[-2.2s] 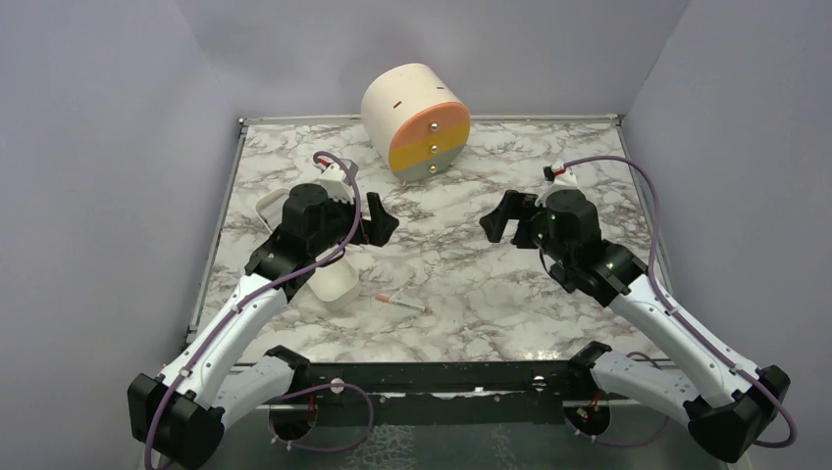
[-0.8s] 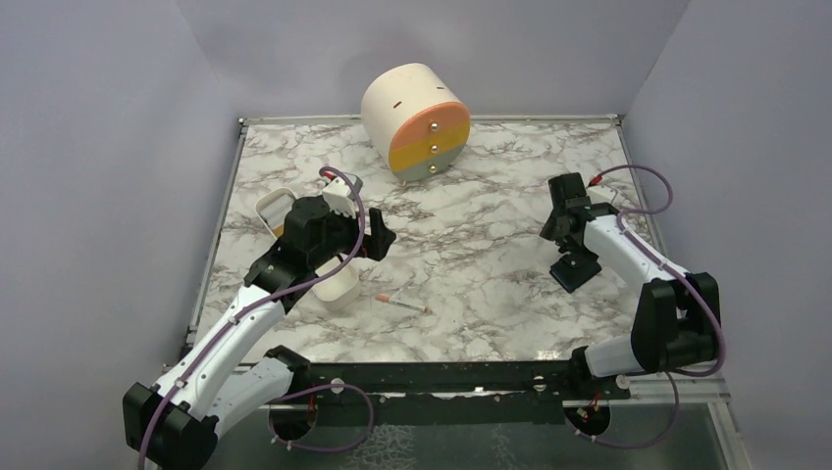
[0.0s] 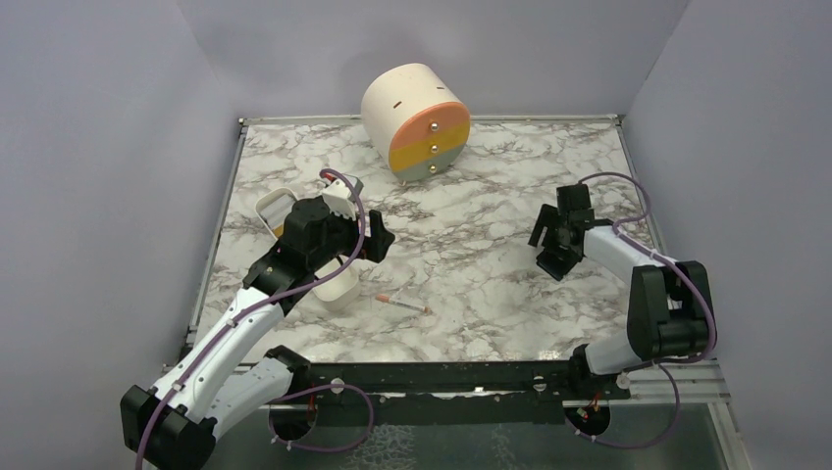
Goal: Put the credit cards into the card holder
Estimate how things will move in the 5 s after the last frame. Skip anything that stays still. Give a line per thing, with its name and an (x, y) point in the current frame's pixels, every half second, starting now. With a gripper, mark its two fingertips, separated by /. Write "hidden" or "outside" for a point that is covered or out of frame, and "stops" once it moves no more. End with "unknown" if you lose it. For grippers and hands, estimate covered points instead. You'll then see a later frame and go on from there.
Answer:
black card holder with blue lining: (559, 258) (521, 258) (495, 260) (494, 259) (485, 257) (467, 255) (448, 254) (440, 254) (440, 257) (440, 259) (446, 260)
robot's left gripper: (359, 224)/(394, 236) (358, 226)/(393, 237) (358, 227)/(392, 238) (362, 230)/(393, 241) (382, 240)/(402, 247) (409, 243)/(423, 245) (426, 251)/(442, 252) (426, 252)/(442, 254) (428, 253)/(435, 254) (432, 255)/(432, 255) (423, 260)/(423, 260)
robot's right gripper: (532, 243)/(560, 254) (480, 252)/(505, 254) (491, 248)/(513, 251) (500, 256)/(518, 261) (499, 257)/(501, 258) (489, 248)/(491, 249) (462, 255)/(464, 256) (445, 253)/(446, 253) (444, 255)/(445, 255) (445, 256)/(446, 256) (452, 256)/(454, 257)

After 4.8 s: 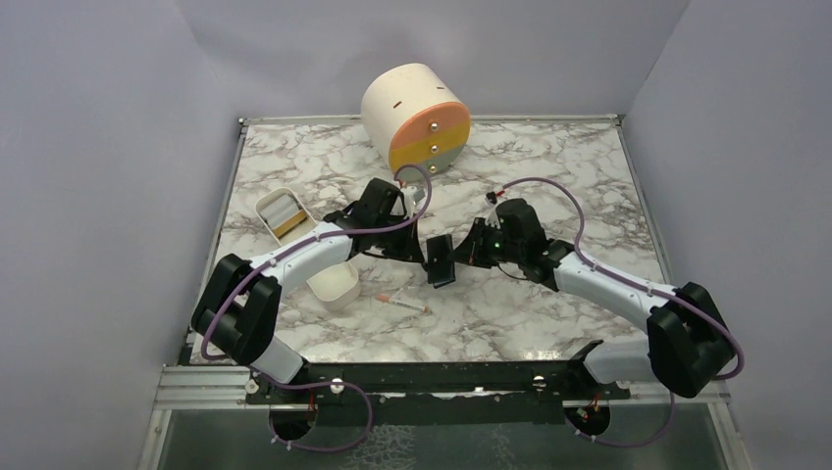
black card holder with blue lining: (441, 261) (454, 259) (459, 262) (459, 265) (456, 267) (457, 274) (459, 274) (463, 275) stops
robot's left gripper: (424, 259)/(424, 259) (423, 263)/(423, 263) (427, 261)/(441, 262) (433, 255)/(457, 261) (440, 258)/(441, 259) (446, 259)/(446, 259) (450, 259)/(451, 259) (450, 259)/(451, 259) (449, 259)/(450, 259) (444, 260)/(445, 260) (439, 264)/(440, 264)
robot's right gripper: (449, 257)/(451, 257) (464, 260)/(469, 260) (471, 261)/(476, 261) (473, 265)/(476, 265) (473, 265)/(477, 266) (459, 264)/(476, 264) (455, 265)/(470, 266) (464, 267)/(477, 268) (474, 265)/(487, 266) (484, 270)/(498, 272) (489, 265)/(503, 266)

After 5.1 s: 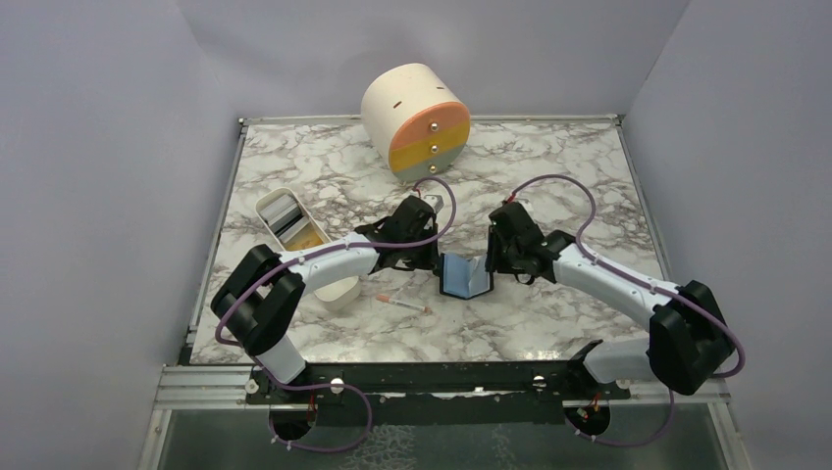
robot's left gripper: (439, 264)/(440, 264) (440, 265)/(441, 265) (441, 265)/(441, 265) (439, 264)/(446, 265) (436, 265)/(451, 267) (441, 273)/(456, 275) (454, 275)/(455, 275) (458, 265)/(459, 265) (453, 266)/(454, 266) (449, 269)/(450, 269) (441, 274)/(442, 274)
robot's right gripper: (488, 263)/(502, 264) (470, 249)/(481, 250) (461, 268)/(477, 268) (474, 278)/(480, 279) (481, 284)/(485, 284) (481, 283)/(485, 283) (480, 282)/(488, 283) (463, 259)/(491, 259) (457, 265)/(487, 266) (465, 272)/(488, 273) (476, 276)/(502, 276)

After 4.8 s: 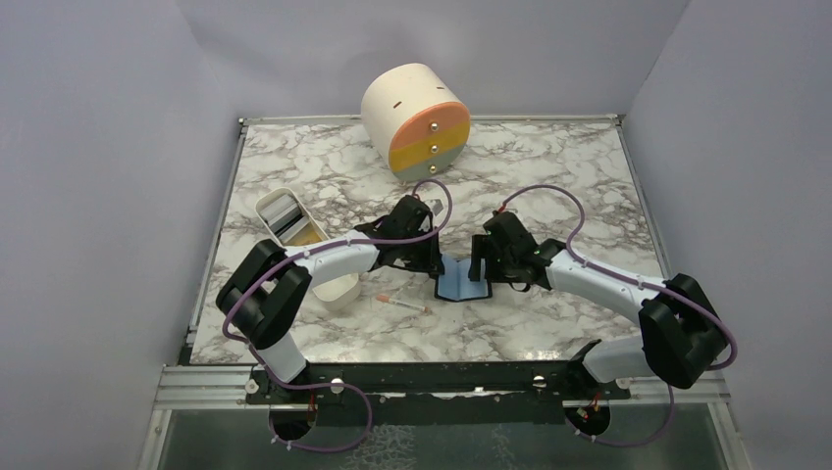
robot's left gripper: (443, 272)/(444, 272) (442, 273)/(443, 273) (443, 273)/(444, 273) (449, 270)/(450, 270) (433, 256)/(446, 255) (359, 213)/(373, 212) (312, 209)/(333, 214) (283, 213)/(307, 223) (284, 212)/(309, 227) (279, 211)/(307, 229) (276, 207)/(300, 224)
robot's right gripper: (471, 274)/(500, 275) (480, 273)/(497, 274) (484, 277)/(496, 277) (468, 260)/(484, 261) (456, 272)/(480, 273) (455, 276)/(480, 276) (452, 274)/(477, 274) (446, 274)/(470, 271) stops

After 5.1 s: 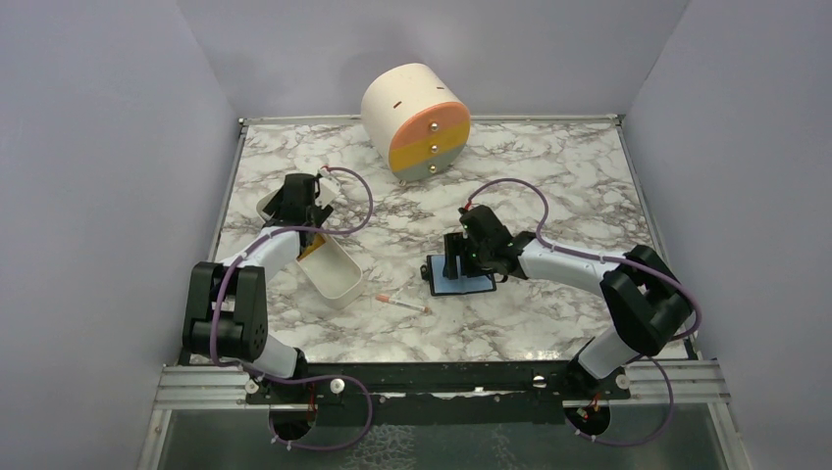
gold credit card with black stripe: hidden hidden hidden hidden hidden hidden hidden hidden (287, 213) (369, 222) (418, 243)
robot's left gripper: (275, 206)/(298, 222) (276, 204)/(293, 216) (281, 205)/(294, 214) (281, 204)/(294, 215) (286, 208)/(291, 213) (286, 209)/(291, 213) (288, 208)/(288, 208) (288, 203)/(288, 203) (293, 169)/(293, 169) (367, 203)/(367, 203) (418, 236)/(418, 236)
robot's right gripper: (444, 273)/(468, 270) (445, 274)/(468, 270) (446, 274)/(469, 271) (447, 273)/(469, 270) (446, 270)/(468, 267) (446, 270)/(468, 267) (446, 270)/(468, 267) (447, 270)/(469, 267) (452, 262)/(474, 258) (476, 263)/(493, 261) (482, 278)/(494, 278)

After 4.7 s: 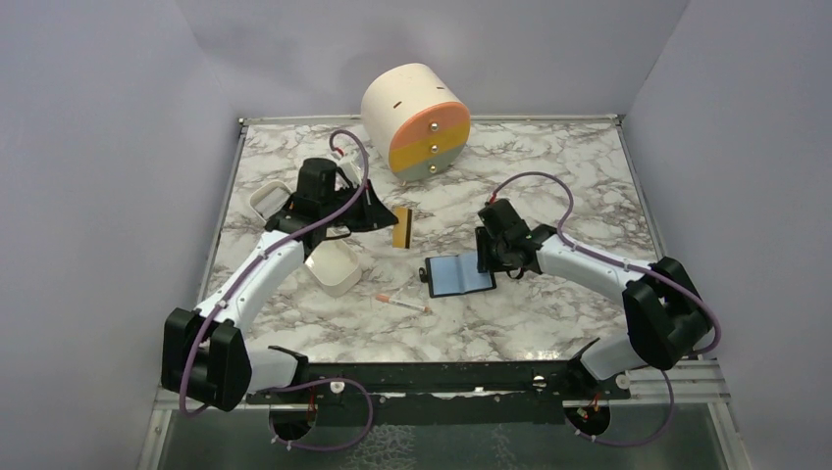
gold credit card with black stripe: (402, 227) (430, 254) (448, 276) (450, 283) (452, 279) (453, 276) (456, 274) (460, 273) (461, 273) stops
robot's left gripper: (396, 218)/(396, 218) (432, 253)/(432, 253) (449, 269)/(449, 269) (448, 270)/(448, 270) (446, 270)/(446, 270) (447, 267)/(447, 267) (448, 265)/(448, 265) (456, 267)/(456, 267) (451, 267)/(462, 265) (457, 271)/(462, 270) (462, 272)/(470, 271)
robot's right gripper: (480, 266)/(495, 265) (481, 280)/(491, 280) (479, 282)/(489, 282) (479, 283)/(489, 283) (479, 283)/(489, 283) (479, 283)/(488, 283) (478, 283)/(488, 283) (477, 283)/(487, 284) (484, 280)/(491, 280) stops

